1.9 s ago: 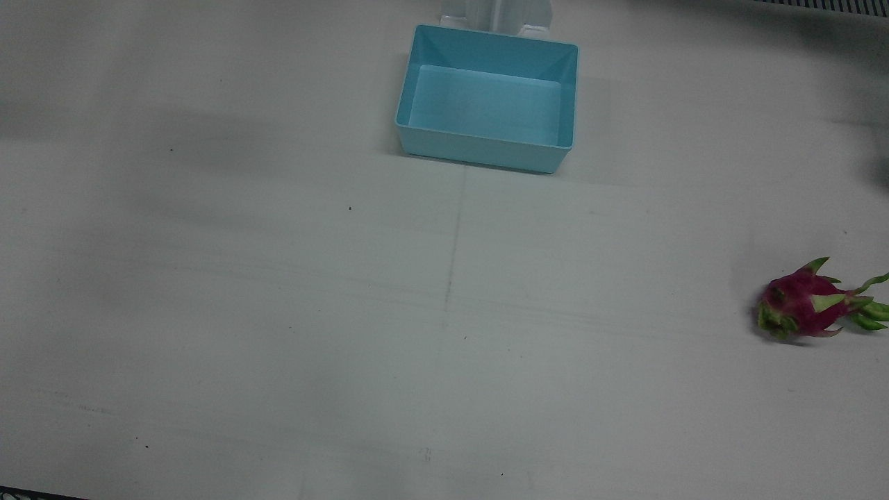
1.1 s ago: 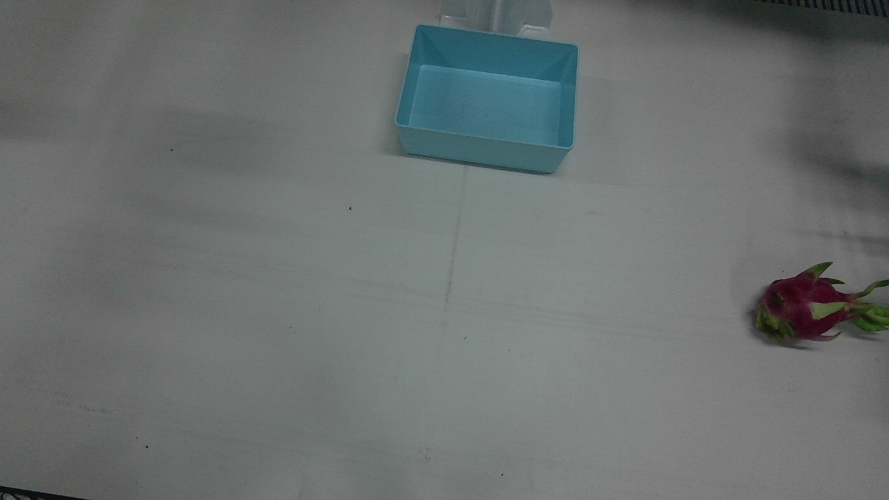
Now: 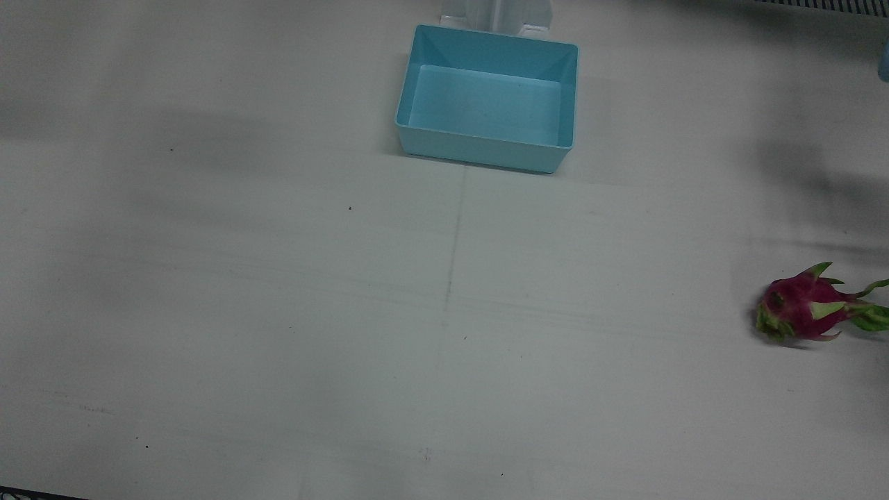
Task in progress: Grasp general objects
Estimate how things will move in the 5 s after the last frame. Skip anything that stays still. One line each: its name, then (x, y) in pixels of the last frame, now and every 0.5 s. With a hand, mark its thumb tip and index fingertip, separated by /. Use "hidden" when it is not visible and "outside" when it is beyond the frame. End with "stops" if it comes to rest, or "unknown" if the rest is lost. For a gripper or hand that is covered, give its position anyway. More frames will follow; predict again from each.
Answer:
white five-fingered robot hand: outside outside outside outside (809, 204)/(837, 347) (786, 217)/(832, 347) (764, 230)/(826, 346) (754, 236)/(820, 350) (749, 242)/(818, 356) (746, 249)/(820, 363) (744, 253)/(822, 367)

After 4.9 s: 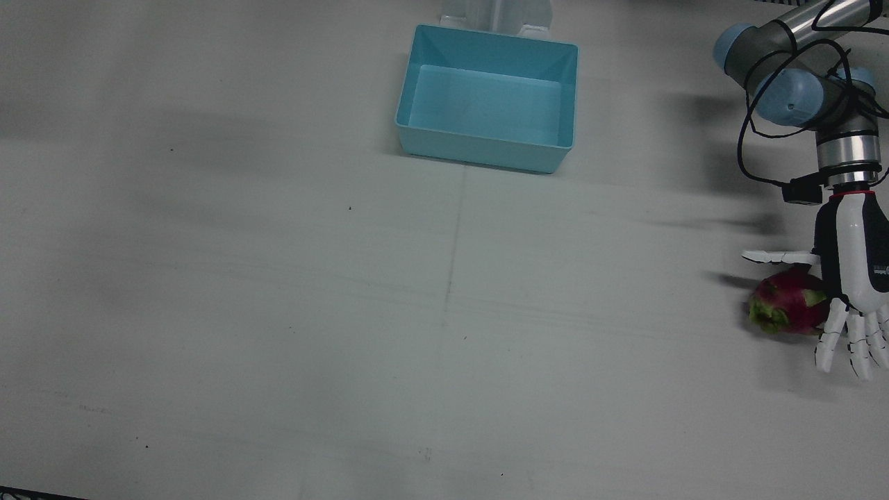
pink dragon fruit: (797, 300) (797, 300) (797, 300) (797, 300) (796, 303) (794, 307) (792, 308) (789, 306) (786, 301) (780, 290) (759, 280)
white five-fingered robot hand: (745, 254)/(822, 368) (742, 251)/(821, 363) (739, 249)/(820, 358) (736, 246)/(819, 353) (732, 249)/(812, 354) (728, 252)/(804, 355) (725, 257)/(797, 352) (726, 262)/(788, 345) (728, 266)/(782, 335) (732, 262)/(774, 323) (728, 259)/(748, 313)

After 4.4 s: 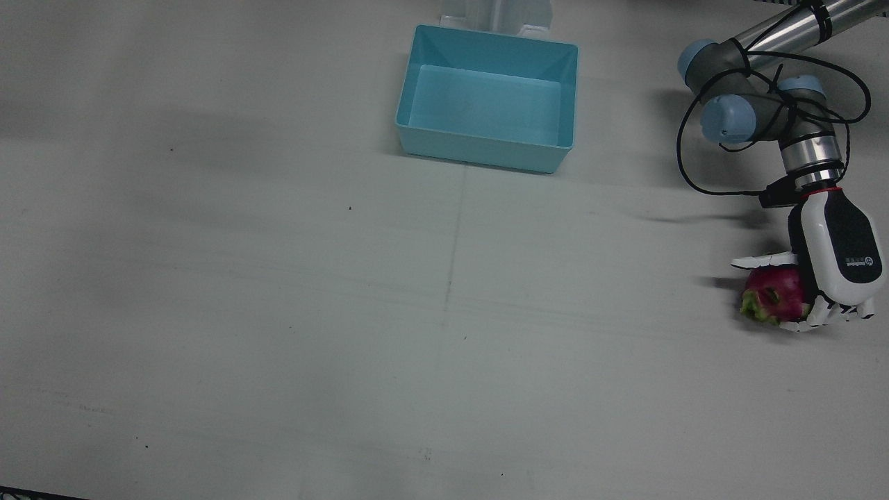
pink dragon fruit: (785, 293) (764, 283) (743, 272) (724, 265) (714, 270) (693, 257) (638, 182) (583, 108) (560, 76) (544, 53) (530, 33)
white five-fingered robot hand: (733, 262)/(781, 325) (729, 260)/(755, 316) (725, 258)/(729, 306) (724, 256)/(704, 299) (729, 257)/(682, 300) (719, 240)/(653, 283) (657, 157)/(597, 200) (595, 74)/(541, 117) (575, 41)/(518, 84) (563, 18)/(502, 60) (552, 0)/(488, 37)

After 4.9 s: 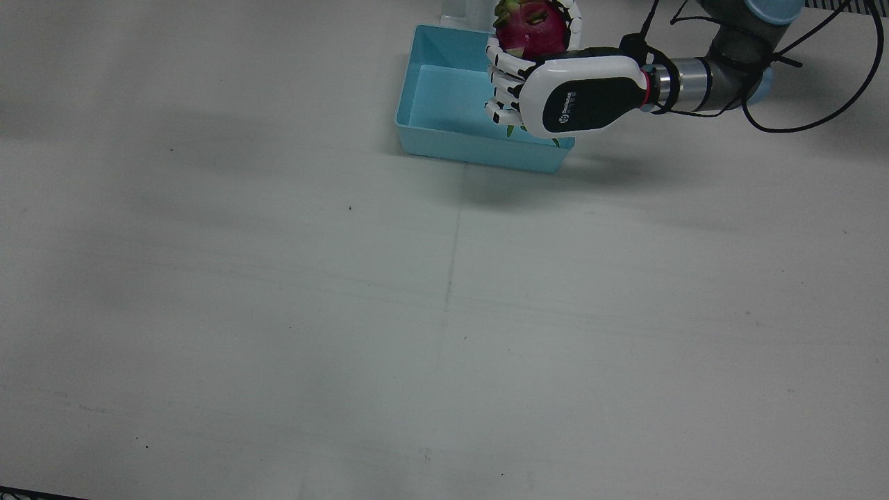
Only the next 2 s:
pink dragon fruit: (532, 36) (523, 23) (514, 9) (508, 8) (504, 8)
white five-fingered robot hand: (554, 0)/(490, 42) (545, 0)/(483, 23) (535, 0)/(475, 4) (529, 0)/(460, 0) (525, 0)/(450, 0)

